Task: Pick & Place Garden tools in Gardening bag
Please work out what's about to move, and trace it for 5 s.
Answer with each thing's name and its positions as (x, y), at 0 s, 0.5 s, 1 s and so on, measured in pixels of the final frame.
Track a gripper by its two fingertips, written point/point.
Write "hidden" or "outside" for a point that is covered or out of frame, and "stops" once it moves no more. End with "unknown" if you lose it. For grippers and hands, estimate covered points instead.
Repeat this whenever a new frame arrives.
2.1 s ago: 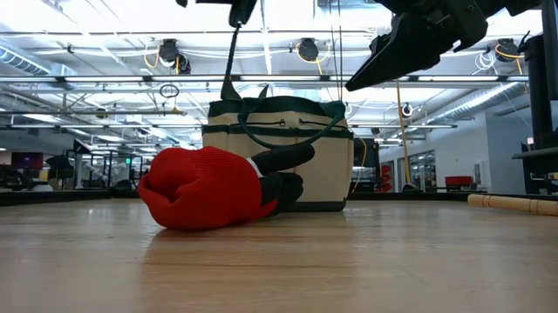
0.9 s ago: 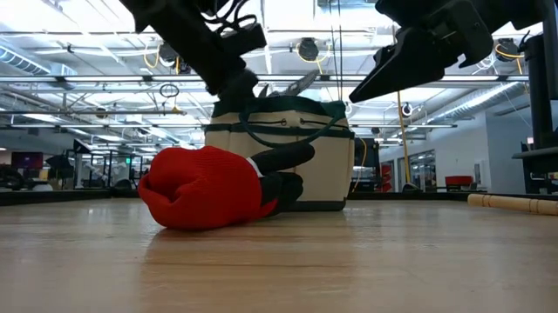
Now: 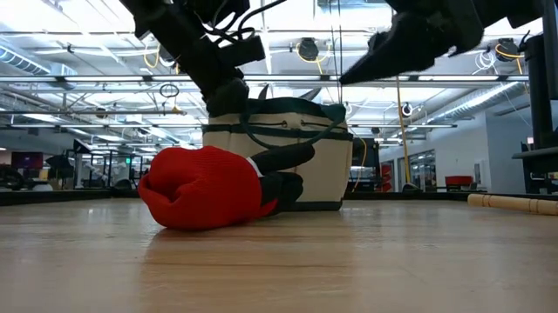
robot's left gripper: (259, 127)/(260, 129) (257, 126)/(258, 129) (258, 119)/(260, 122) (259, 118)/(261, 121) (258, 117)/(260, 121) (256, 110)/(258, 113) (260, 107)/(261, 111) (259, 108)/(261, 111) (260, 107)/(262, 110) (262, 108)/(263, 112) (270, 114)/(273, 119)
robot's right gripper: (347, 78)/(342, 80) (315, 73)/(316, 77) (309, 91)/(311, 97) (305, 93)/(308, 98) (307, 96)/(307, 97) (306, 93)/(306, 95) (306, 94)/(306, 95) (303, 85)/(304, 88) (304, 89)/(304, 89) stops

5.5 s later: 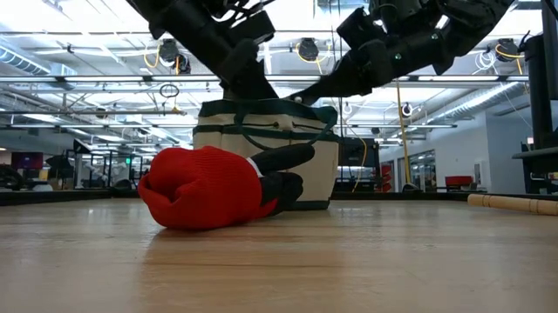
beige and green gardening bag: (266, 155) (266, 155) (266, 155) (266, 155) (262, 155) (254, 155) (251, 155) stops
pruning shears: (284, 109) (283, 105) (277, 116) (270, 125) (265, 127) (259, 127) stops
robot's left gripper: (282, 107)/(284, 106) (282, 107)/(283, 106) (270, 120)/(270, 120) (265, 125)/(265, 125) (258, 129)/(258, 128) (259, 138)/(260, 138) (250, 156)/(251, 156) (250, 156)/(252, 156) (253, 148)/(255, 147) (253, 102)/(254, 98) (206, 94)/(205, 87)
robot's right gripper: (307, 93)/(307, 93) (306, 88)/(306, 88) (309, 93)/(307, 94) (320, 105)/(314, 103) (318, 100)/(312, 98) (318, 101)/(312, 99) (318, 102)/(312, 100) (318, 101)/(313, 100) (319, 102)/(313, 101) stops

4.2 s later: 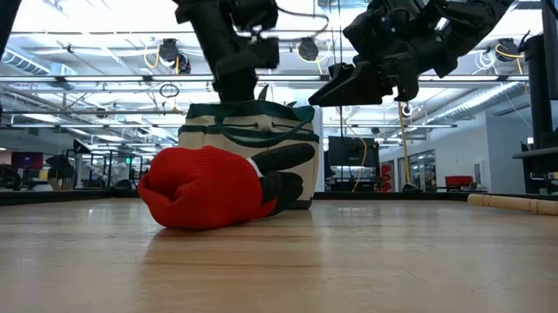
robot's left gripper: (255, 130)/(257, 128) (243, 90)/(244, 84) (178, 94)/(177, 86) (117, 79)/(114, 65) outside outside outside outside outside outside outside

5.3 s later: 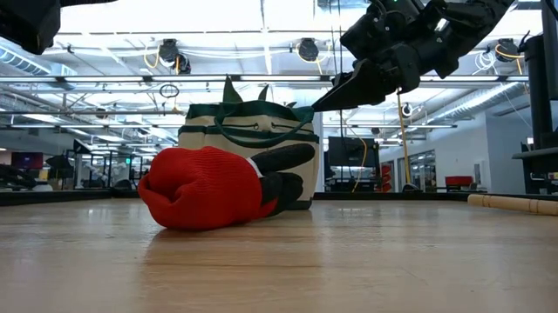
hand rake with wooden handle: hidden hidden hidden hidden hidden hidden hidden hidden (26, 168) (128, 124) (192, 94)
robot's left gripper: outside outside outside outside outside outside outside outside outside (109, 129)/(110, 131) (182, 108)/(184, 113)
robot's right gripper: (322, 104)/(315, 107) (310, 83)/(305, 86) (306, 73)/(301, 76) (306, 72)/(302, 77) stops

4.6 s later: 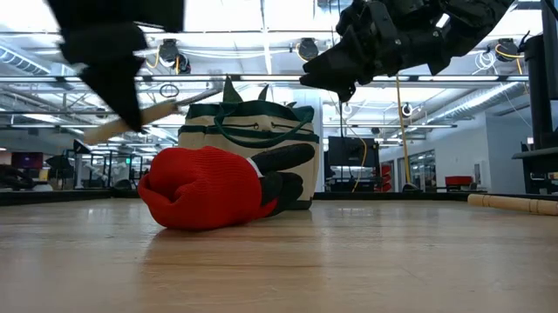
hand rake with wooden handle: (153, 113) (202, 90) (231, 81) (255, 75) (270, 68) (272, 58) (275, 51) (277, 50) (277, 57) (279, 70) (282, 82)
robot's left gripper: (132, 125)/(133, 129) (188, 104)/(189, 109) (228, 85)/(230, 90) (255, 92)/(257, 96) (261, 78)/(265, 82) (259, 64)/(263, 68) (261, 65)/(266, 68) (264, 63)/(270, 67) (267, 69)/(273, 73) (272, 87)/(278, 92) (266, 64)/(273, 70)
robot's right gripper: (305, 69)/(303, 80) (305, 68)/(303, 81) (305, 70)/(303, 82) (301, 78)/(303, 88) (294, 45)/(296, 56) (294, 45)/(297, 55) (294, 30)/(297, 41) (295, 32)/(296, 35) (295, 40)/(295, 41) (295, 50)/(296, 50) (301, 59)/(301, 60)

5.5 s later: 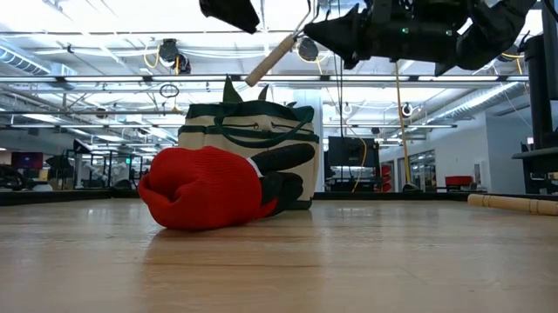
hand rake with wooden handle: (282, 48) (281, 40) (281, 40) (266, 57) (248, 79) (244, 97) (243, 110) hidden hidden hidden hidden
robot's left gripper: (256, 31)/(258, 24) (274, 58)/(276, 49) (279, 52)/(279, 48) (274, 58)/(275, 55) (237, 94)/(239, 92) (231, 98)/(232, 97) (225, 128)/(226, 128) (222, 152)/(223, 153) (228, 164)/(229, 164) (231, 164)/(233, 165) (235, 139)/(237, 139)
robot's right gripper: (306, 30)/(306, 31) (307, 21)/(307, 21) (307, 21)/(307, 21) (306, 35)/(305, 39) (312, 91)/(312, 96) (314, 98)/(314, 102) (315, 100)/(315, 104) (314, 97)/(313, 101) stops

